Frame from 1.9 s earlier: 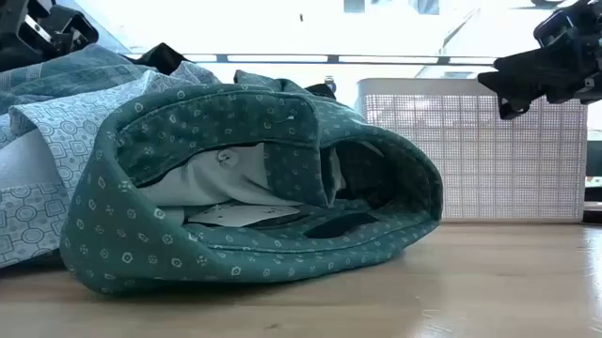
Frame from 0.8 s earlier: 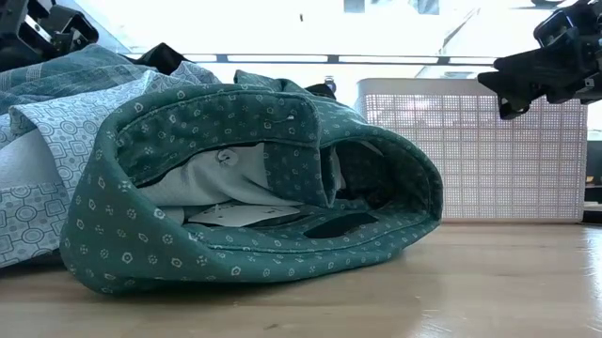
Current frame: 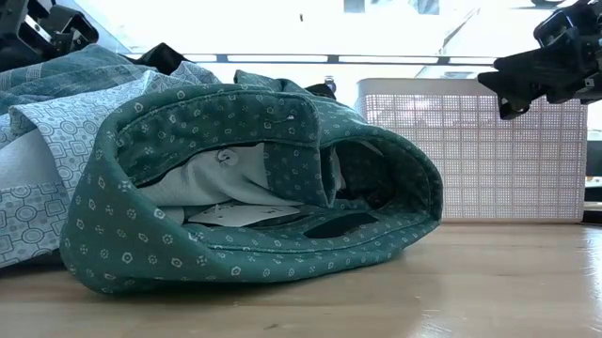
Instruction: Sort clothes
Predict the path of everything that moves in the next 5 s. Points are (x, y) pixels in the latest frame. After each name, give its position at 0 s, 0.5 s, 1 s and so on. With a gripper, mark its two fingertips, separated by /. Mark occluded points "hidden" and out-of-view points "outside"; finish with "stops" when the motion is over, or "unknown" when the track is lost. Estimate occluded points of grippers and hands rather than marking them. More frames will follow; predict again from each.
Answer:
green floral shirt: (256, 183) (256, 183) (256, 183) (256, 183) (256, 183) (260, 181) (267, 176) (315, 164) (374, 202) stops
light blue geometric-print shirt: (94, 160) (94, 160) (94, 160) (94, 160) (94, 160) (95, 160) (97, 160) (115, 160) (136, 164) stops
black garment: (226, 83) (226, 83) (226, 83) (226, 83) (226, 83) (230, 67) (236, 42) (263, 45) (296, 73) (301, 73) (301, 81)
robot's left gripper: (150, 74)/(146, 68) (150, 74)/(146, 68) (154, 76)/(151, 71) (154, 77)/(151, 71) (155, 77)/(151, 71) (154, 77)/(150, 70) (152, 60)/(149, 51) (136, 32)/(129, 22) (142, 40)/(136, 31) (144, 48)/(139, 39) (145, 59)/(141, 50)
robot's right gripper: (491, 69)/(477, 81) (497, 19)/(481, 37) outside outside (278, 54)/(280, 60) (269, 148)/(272, 154) (264, 61)/(264, 62) outside (237, 61)/(237, 63) (269, 22)/(271, 34) (237, 66)/(242, 70)

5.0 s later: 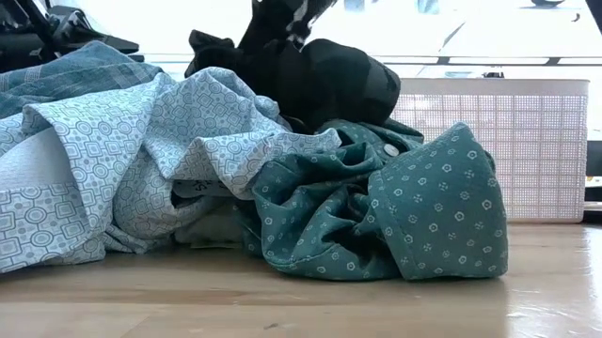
green floral shirt: (374, 202) (372, 192) (371, 188) (371, 188) (371, 188) (401, 201) (454, 210) (466, 211) stops
light blue geometric-print shirt: (136, 164) (136, 164) (136, 164) (136, 164) (136, 164) (144, 161) (161, 156) stops
blue plaid shirt: (70, 100) (70, 100) (70, 100) (70, 100) (70, 100) (71, 94) (56, 75) (52, 70) stops
black garment: (301, 81) (271, 30) (372, 46) hidden hidden hidden hidden hidden hidden hidden hidden
white cloth with tag: (211, 223) (211, 223) (211, 223) (211, 223) (211, 223) (218, 226) (241, 232) (246, 233) stops
robot's right gripper: (237, 66)/(242, 70) outside outside (418, 26)/(422, 25) (295, 2)/(297, 14) (268, 181)/(271, 180) (247, 89)/(244, 99) (228, 129)/(238, 131) (243, 213)/(251, 210) (238, 101)/(239, 101) outside

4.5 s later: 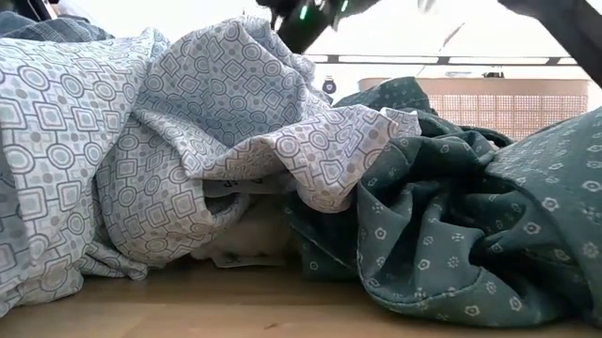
robot's left gripper: (149, 67)/(145, 58) (146, 65)/(142, 56) (146, 68)/(142, 59) (146, 68)/(142, 59) (146, 69)/(143, 60) (157, 83)/(157, 76) (147, 64)/(147, 64) (59, 129)/(62, 130) (63, 151)/(75, 156) (49, 197)/(58, 205) (75, 195)/(76, 195)
robot's right gripper: (238, 101)/(239, 101) outside outside (406, 46)/(407, 46) (407, 100)/(411, 97) (372, 7)/(377, 13) outside outside outside outside outside

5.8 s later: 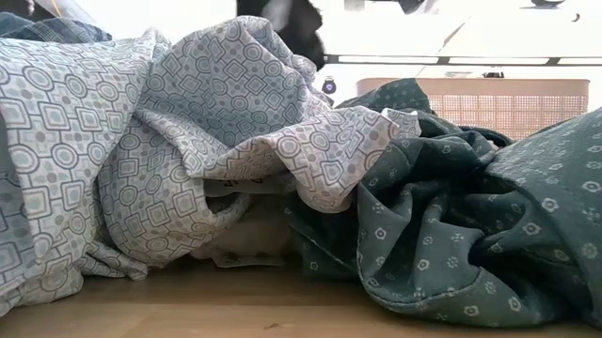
black sock with tag: (287, 33) (346, 49) (404, 66) (417, 69) (410, 69) hidden hidden hidden hidden hidden hidden
robot's left gripper: outside outside outside (393, 27)/(394, 27) (394, 37)/(394, 37) (391, 43)/(397, 33) (391, 45)/(398, 35) (384, 27)/(390, 17) outside outside outside
robot's right gripper: outside (325, 20)/(322, 36) (325, 64)/(321, 76) (325, 64)/(321, 76) (323, 61)/(319, 73) (324, 62)/(320, 75) (325, 59)/(321, 74) (326, 61)/(320, 73) (300, 13)/(291, 17) outside/(295, 1) outside

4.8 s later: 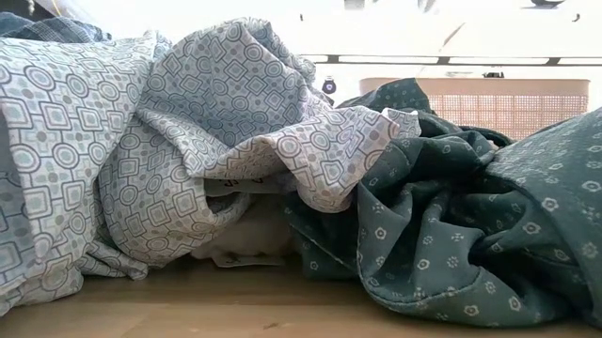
green floral shirt: (466, 211) (466, 211) (466, 211) (466, 211) (474, 219) (480, 223) stops
light blue geometric-print shirt: (165, 155) (165, 155) (165, 155) (165, 155) (172, 149) (177, 146) stops
robot's left gripper: outside outside (159, 13)/(165, 2) (155, 5)/outside (161, 17)/(169, 5) (106, 143)/(117, 143) outside/(6, 179) (153, 47)/(165, 34) (103, 193)/(111, 193) (92, 119)/(98, 116) (149, 56)/(153, 50)
robot's right gripper: outside outside outside outside/(318, 11) (321, 172)/(320, 176) (345, 100)/(336, 113) (377, 19)/(369, 34) (324, 131)/(326, 130) (451, 165)/(438, 154) (469, 86)/(463, 77) outside

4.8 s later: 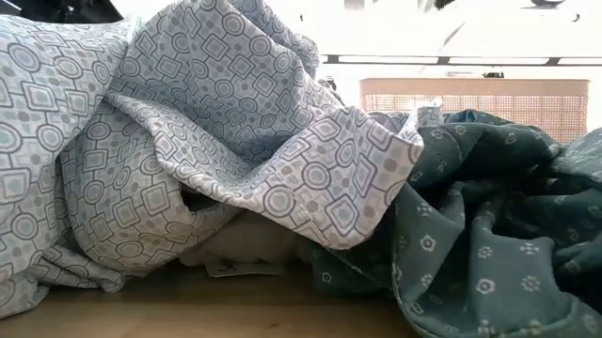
green floral shirt: (482, 226) (482, 226) (482, 226) (492, 225) (504, 223) (508, 223) (508, 223) (505, 223) (500, 221) stops
light blue geometric-print shirt: (177, 146) (177, 146) (177, 146) (184, 151) (197, 161) (202, 164) (202, 167) (199, 168) (187, 116) (315, 33) (436, 52)
white cloth with tag: (248, 238) (248, 238) (248, 238) (248, 238) (248, 238) (248, 238) (253, 237) (269, 232) (291, 223) stops
robot's left gripper: (146, 55)/(150, 49) (150, 65)/(154, 60) (152, 69)/(156, 64) (158, 79)/(163, 74) (159, 85)/(164, 80) stops
robot's right gripper: outside/(438, 9) (458, 22)/(430, 46) (283, 109)/(273, 123) (424, 174)/(409, 177) (439, 85)/(426, 83) (259, 16)/(255, 41) (238, 160)/(228, 180) (242, 188)/(238, 194) (253, 36)/(252, 37) outside outside

